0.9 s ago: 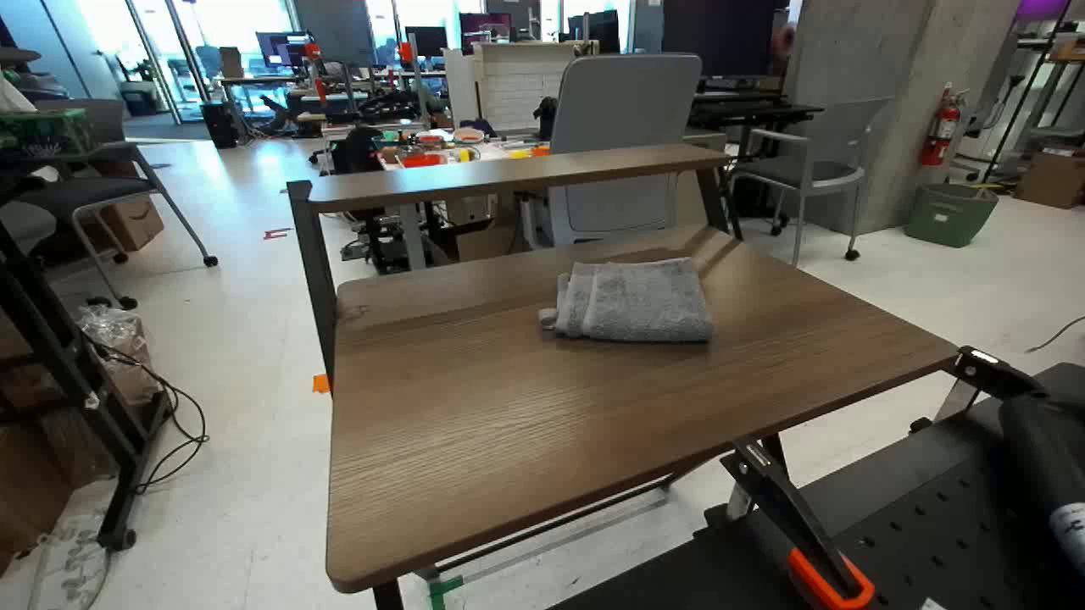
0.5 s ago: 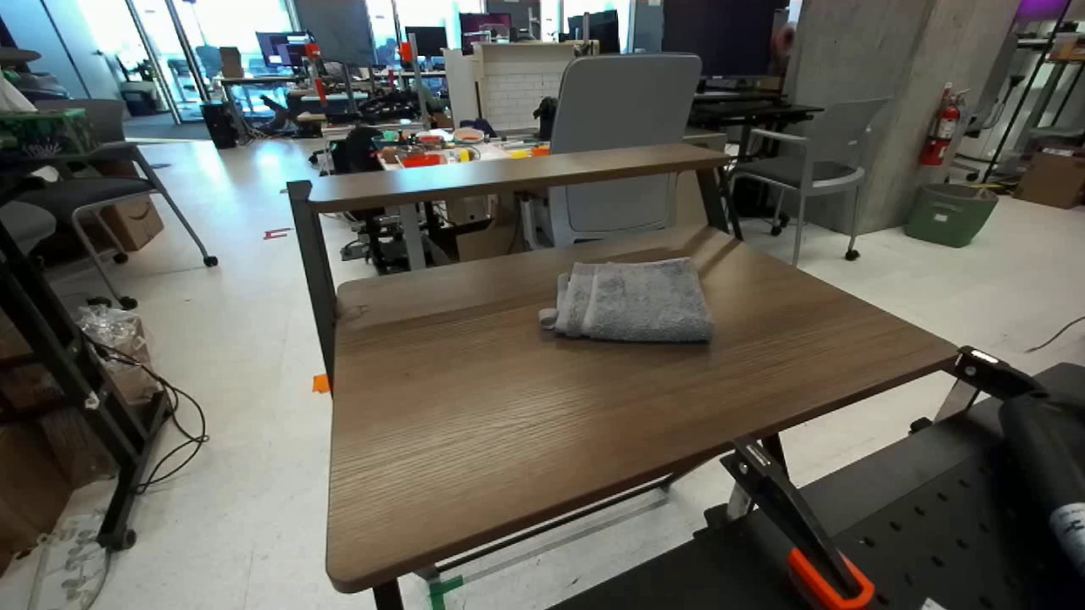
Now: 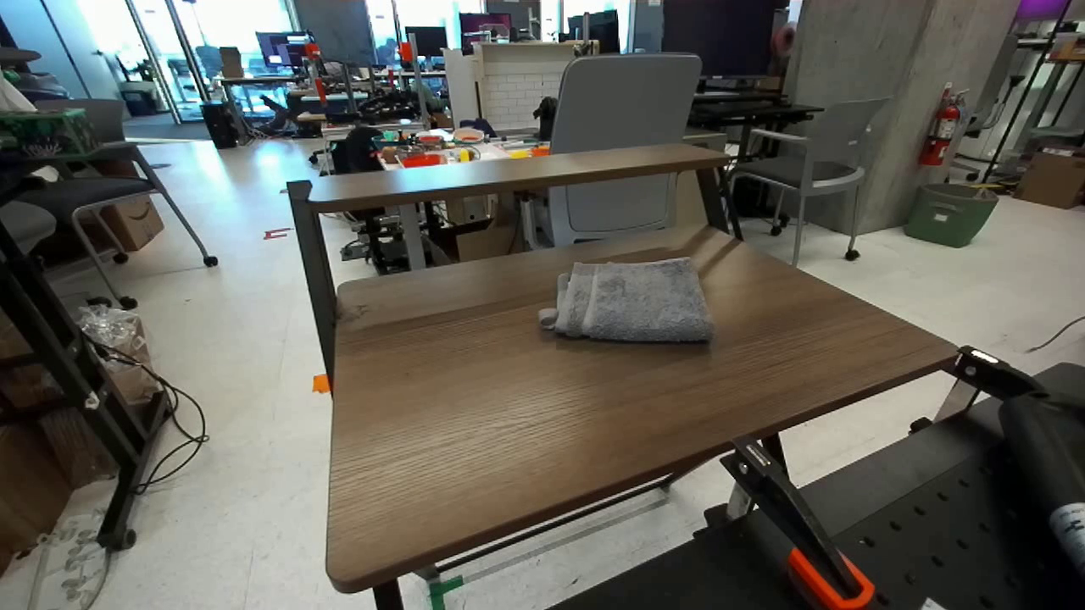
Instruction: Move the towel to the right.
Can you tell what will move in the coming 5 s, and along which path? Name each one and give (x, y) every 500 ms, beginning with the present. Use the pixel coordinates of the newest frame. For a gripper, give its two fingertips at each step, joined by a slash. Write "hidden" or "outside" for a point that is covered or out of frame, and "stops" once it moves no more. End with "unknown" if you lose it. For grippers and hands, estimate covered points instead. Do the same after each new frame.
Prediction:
folded gray towel: (632, 302) (632, 302) (632, 302) (632, 302) (632, 302) (632, 302) (632, 302) (632, 302) (647, 299) (678, 296) (725, 298)
gripper: outside outside outside (821, 92)/(733, 93) (672, 192)/(597, 199) (623, 250)/(555, 260) (632, 278)/(568, 290) (650, 295)/(588, 309) (669, 299)/(608, 313) (700, 299)/(640, 312) (747, 302)/(684, 312)

